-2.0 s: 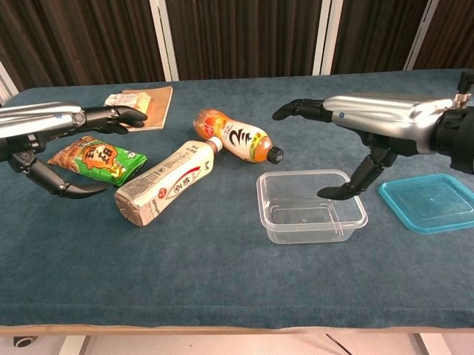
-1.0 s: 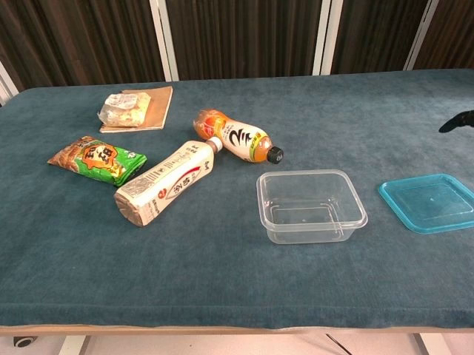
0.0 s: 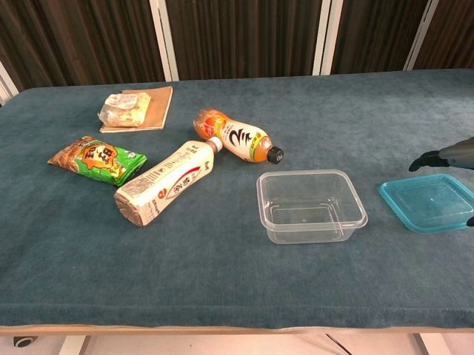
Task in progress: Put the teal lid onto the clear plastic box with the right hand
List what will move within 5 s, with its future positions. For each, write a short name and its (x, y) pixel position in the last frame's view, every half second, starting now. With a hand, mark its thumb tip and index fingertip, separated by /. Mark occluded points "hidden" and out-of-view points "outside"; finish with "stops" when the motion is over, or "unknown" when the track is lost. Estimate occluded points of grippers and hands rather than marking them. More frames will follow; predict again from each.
teal plastic lid: (433, 202) (433, 201) (433, 201) (430, 195) (425, 162) (386, 135) (319, 172) (318, 183) (314, 188) (311, 196) (310, 203)
right robot hand: (467, 223)/(410, 169) (462, 227)/(406, 173) (460, 229)/(405, 175) (457, 224)/(404, 170) (449, 194)/(402, 136) (406, 169)/(367, 106) (335, 208)/(301, 143) (334, 219)/(302, 154) (328, 224)/(299, 159) (325, 230)/(295, 167) (325, 236)/(293, 173)

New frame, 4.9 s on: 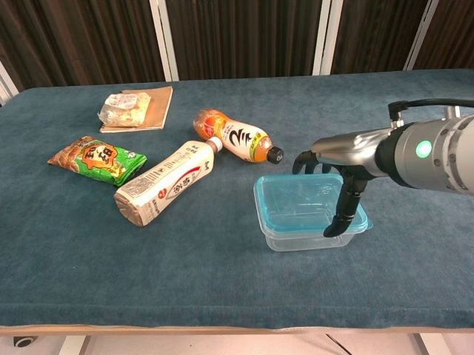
right robot hand: (324, 235)/(293, 173) (328, 239)/(293, 171) (335, 229)/(291, 159) (345, 215)/(316, 180) (341, 206)/(317, 186) (339, 202)/(317, 190) (314, 194)/(291, 181) (295, 195)/(275, 189) (296, 200)/(276, 192) (298, 198)/(280, 195) (311, 210)/(289, 207)

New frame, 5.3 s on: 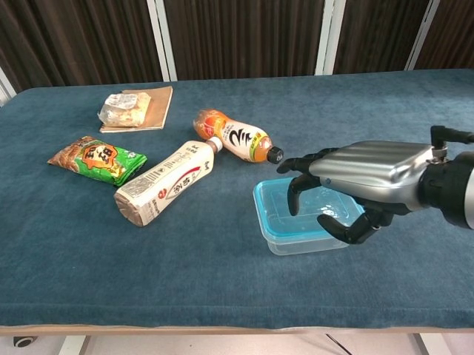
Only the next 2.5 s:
right robot hand: (318, 217)/(294, 214) (318, 227)/(292, 223) (317, 232)/(291, 227) (319, 222)/(290, 214) (322, 210)/(289, 197) outside

